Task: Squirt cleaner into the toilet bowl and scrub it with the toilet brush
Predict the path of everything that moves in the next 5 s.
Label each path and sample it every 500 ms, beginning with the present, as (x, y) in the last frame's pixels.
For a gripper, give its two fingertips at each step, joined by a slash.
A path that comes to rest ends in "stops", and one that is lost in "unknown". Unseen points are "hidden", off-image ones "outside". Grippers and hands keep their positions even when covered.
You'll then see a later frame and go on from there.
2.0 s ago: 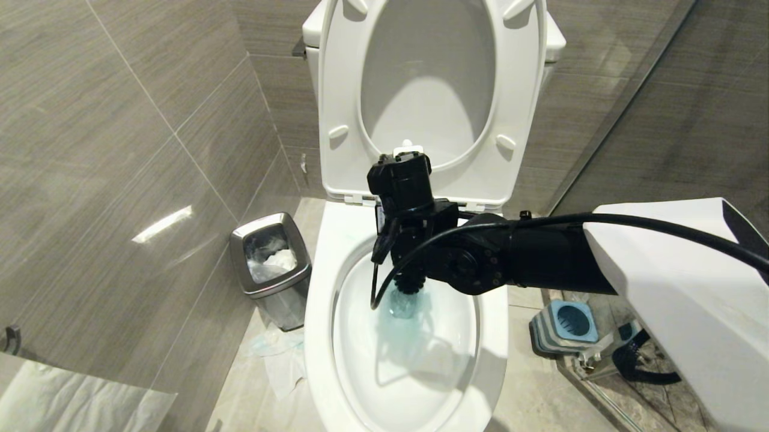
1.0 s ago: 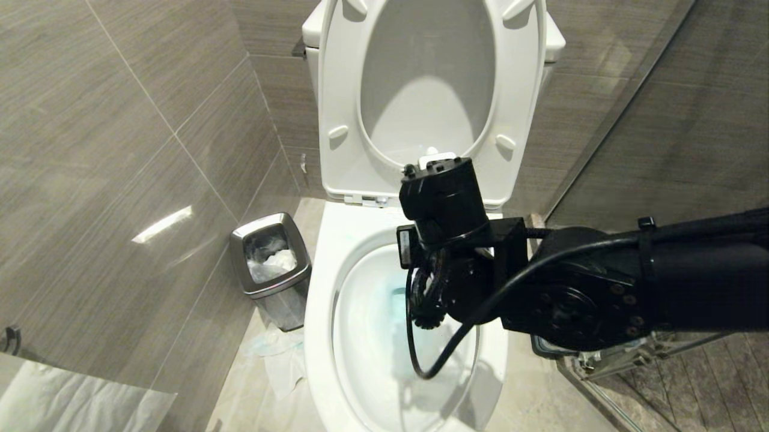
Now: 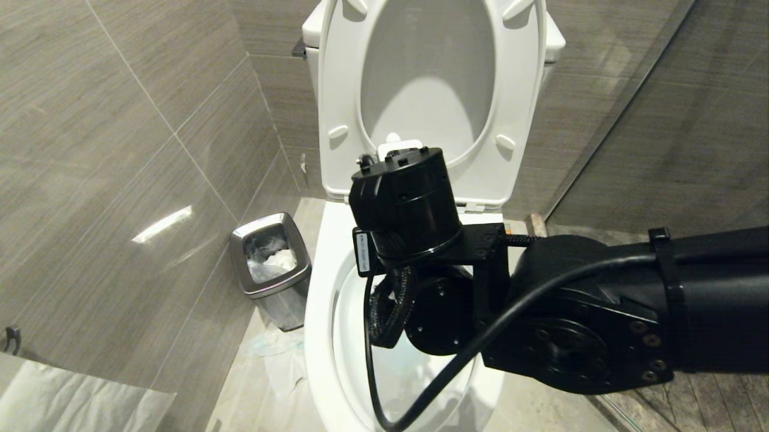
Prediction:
toilet brush with white handle and black bristles: (396, 245) (376, 233) (383, 225) (400, 220) (420, 219) (436, 227) (437, 247) (425, 250) (412, 254) stops
robot's right gripper: (391, 221)/(400, 220) (369, 213)/(377, 212) (381, 206)/(388, 206) (401, 199)/(407, 199) (420, 199)/(427, 198) (436, 202)/(443, 201) (435, 229)/(443, 228) (418, 242)/(425, 241) (411, 234)/(419, 234) (410, 231)/(417, 231) (405, 247)/(411, 247)

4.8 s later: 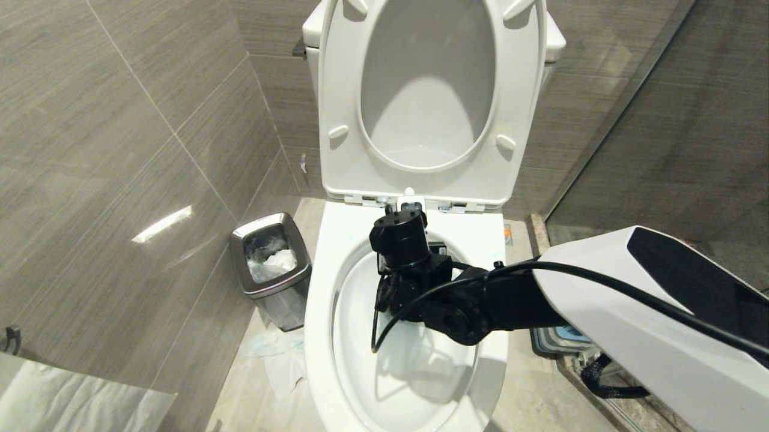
toilet brush with white handle and black bristles: (406, 252) (407, 257) (421, 238) (442, 209) (463, 180) (479, 157) (481, 155) (482, 153) (466, 184) (459, 190) (454, 197)
robot's right gripper: (407, 239)/(413, 239) (406, 246)/(411, 246) (421, 216)/(428, 216) (441, 183)/(449, 183) (471, 156)/(481, 156) (485, 144)/(495, 144) (485, 142)/(496, 142) (484, 145)/(494, 144) (465, 183)/(475, 182) (456, 182)/(466, 181) (452, 172)/(462, 171)

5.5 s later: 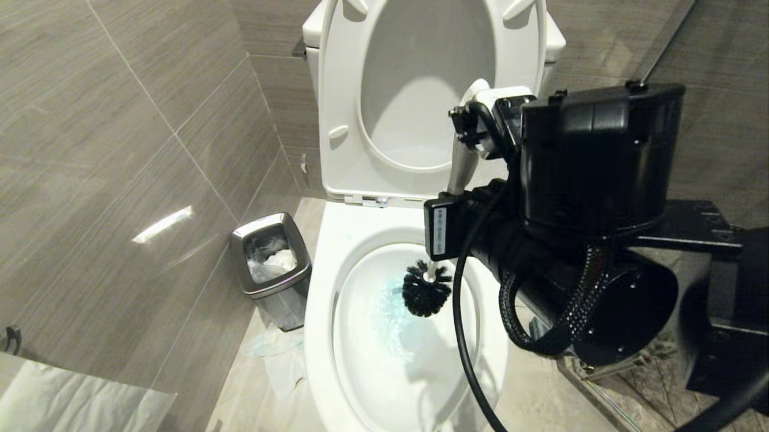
toilet brush with white handle and black bristles: (449, 208) (453, 150) (489, 126) (554, 129) (610, 145) (633, 184) (655, 224) (659, 252) (642, 267) (629, 267) (617, 283)
robot's right gripper: (447, 192)/(457, 190) (448, 143)/(459, 143) (483, 119)/(494, 119) (552, 108)/(563, 109) (622, 119)/(633, 120) (652, 171)/(662, 172) (678, 218)/(687, 219) (680, 225)/(688, 226) (659, 249)/(666, 250) (638, 251)/(645, 252) (627, 270)/(633, 271)

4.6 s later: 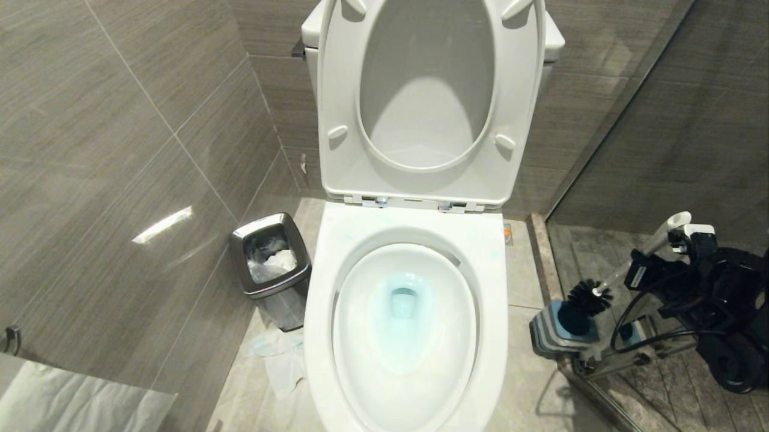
toilet brush with white handle and black bristles: (626, 266) (615, 288) (612, 291) (610, 293) (608, 295) (610, 291) (610, 283) (612, 281) (610, 292) stops
robot's right gripper: (636, 253)/(642, 253) (626, 272)/(632, 273) (623, 276)/(629, 276) (618, 283)/(624, 284) (616, 286)/(622, 287) (616, 286)/(622, 286) (618, 273)/(624, 273) (620, 271)/(626, 272) (608, 271)/(638, 274) (607, 286)/(652, 290) (616, 303)/(670, 308)

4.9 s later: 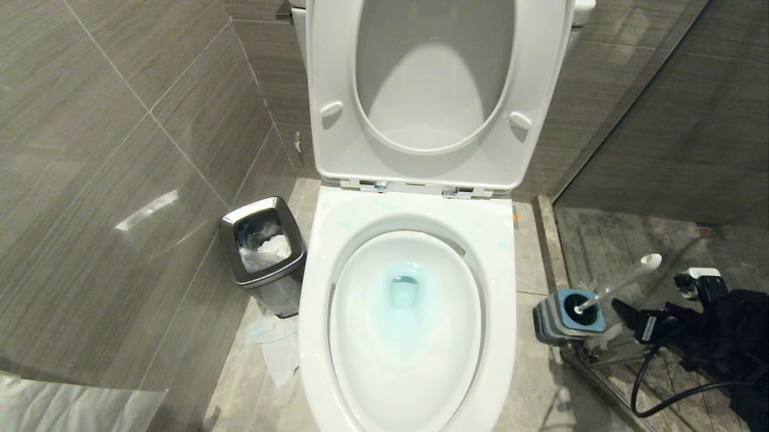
robot's right gripper: (615, 302)/(667, 307) (624, 305)/(680, 308) (659, 272)/(670, 273) (684, 213)/(686, 213) (736, 219)/(737, 218) outside outside outside outside outside outside

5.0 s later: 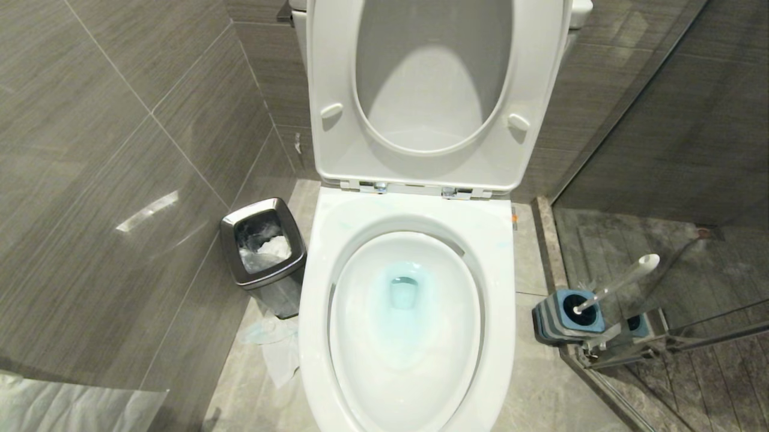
white tissue: hidden hidden hidden hidden hidden (35, 76) hidden (216, 13) (223, 5) stops
robot's left gripper: outside outside outside outside outside (84, 12)/(87, 12) outside (221, 9)/(222, 9) outside (235, 8)/(236, 8) (232, 14)/(233, 15)

